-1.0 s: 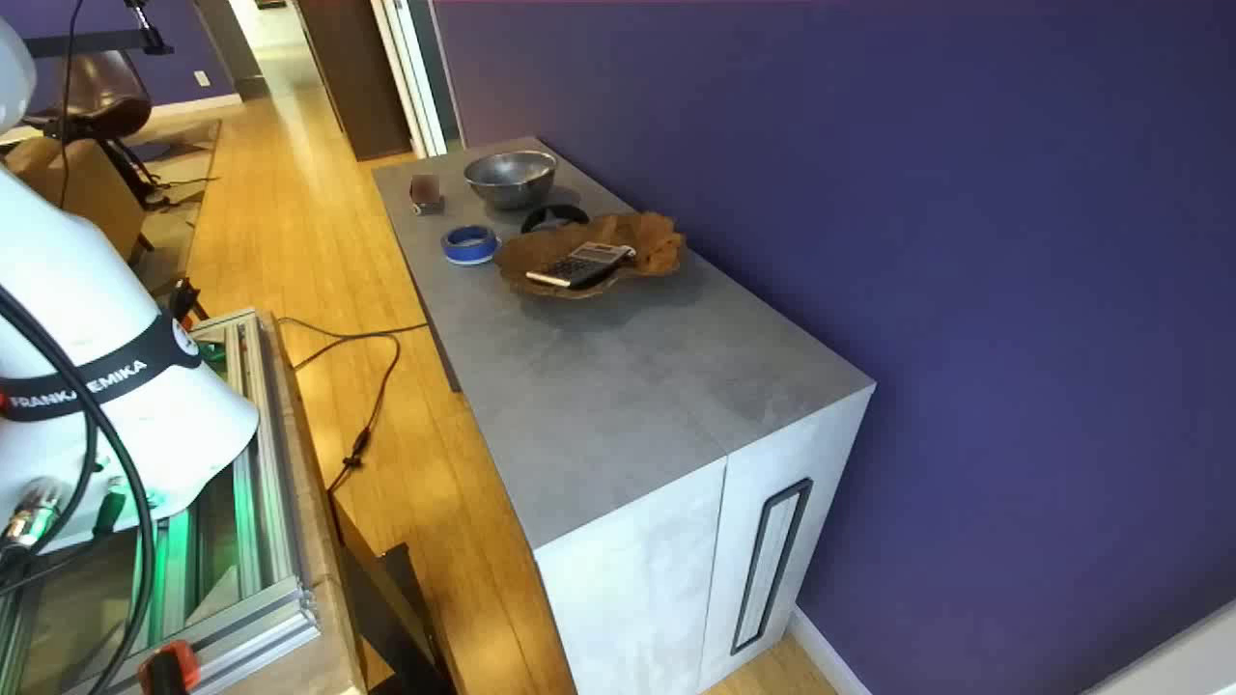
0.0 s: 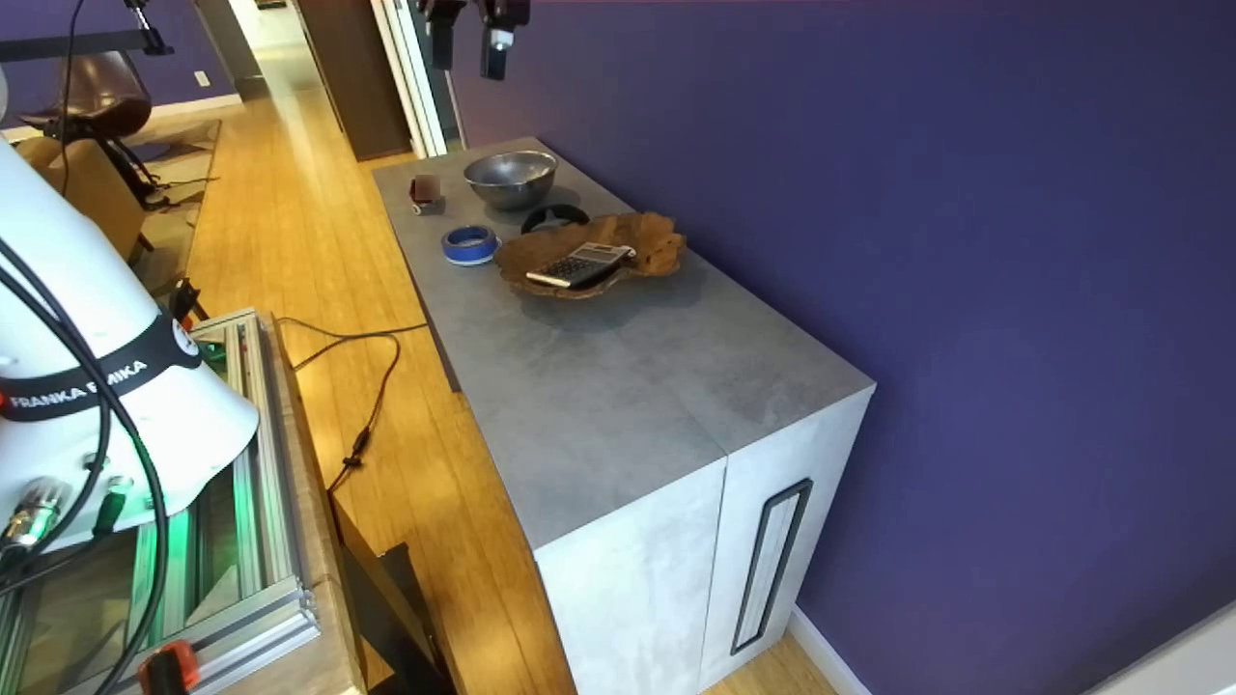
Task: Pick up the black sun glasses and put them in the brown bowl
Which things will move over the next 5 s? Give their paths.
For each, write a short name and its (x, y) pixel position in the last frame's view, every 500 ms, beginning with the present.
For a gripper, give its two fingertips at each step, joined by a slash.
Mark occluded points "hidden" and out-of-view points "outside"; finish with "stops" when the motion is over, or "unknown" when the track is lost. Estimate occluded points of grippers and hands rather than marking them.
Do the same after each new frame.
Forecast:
black sunglasses: (554, 220) (554, 220) (554, 220) (554, 220) (554, 220) (554, 220) (554, 220) (554, 220) (557, 217) (550, 190) (545, 184)
gripper: (493, 79)/(446, 71) (481, 102)/(434, 90) (514, 142)/(485, 109) (530, 171)/(508, 138) (523, 180)/(501, 147) (530, 203)/(508, 170) (556, 225)/(535, 193) (547, 222)/(531, 201) (543, 220)/(538, 215) (542, 193)/(539, 190) (530, 159)/(528, 156)

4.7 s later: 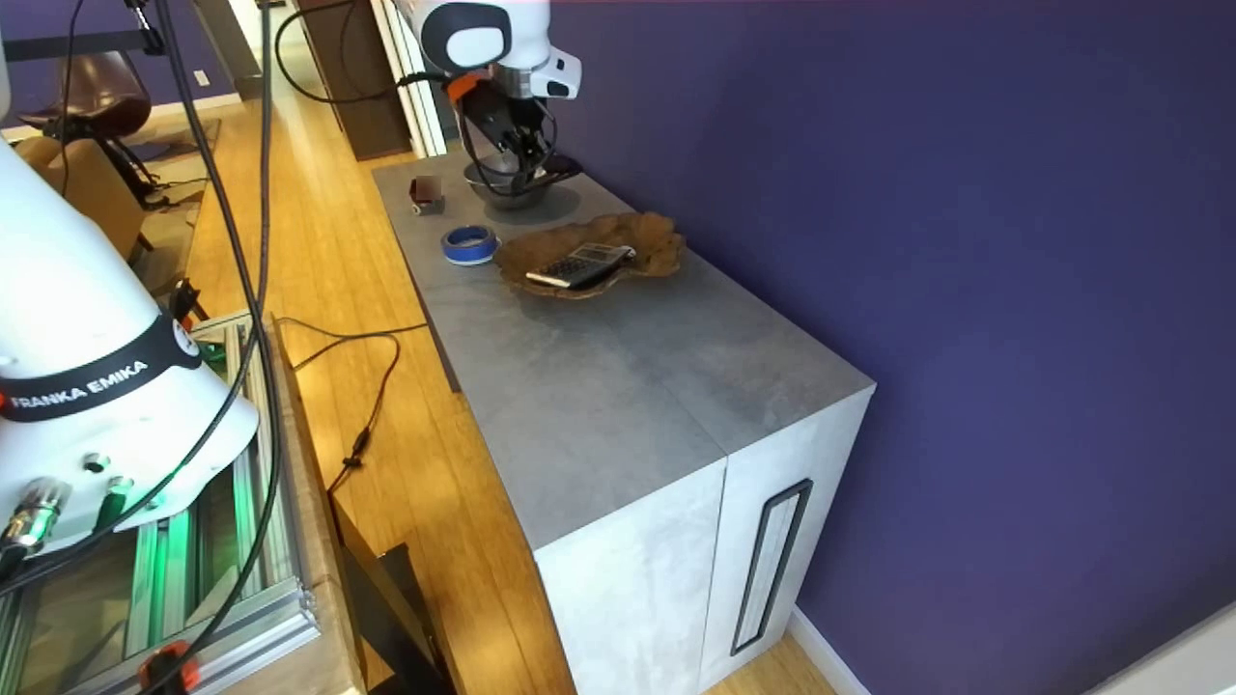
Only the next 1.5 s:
black sunglasses: (545, 174) (545, 193) (546, 213) (547, 226)
gripper: (530, 175)/(527, 172) (544, 165)/(541, 163) (557, 218)/(555, 216) (529, 228)/(526, 225)

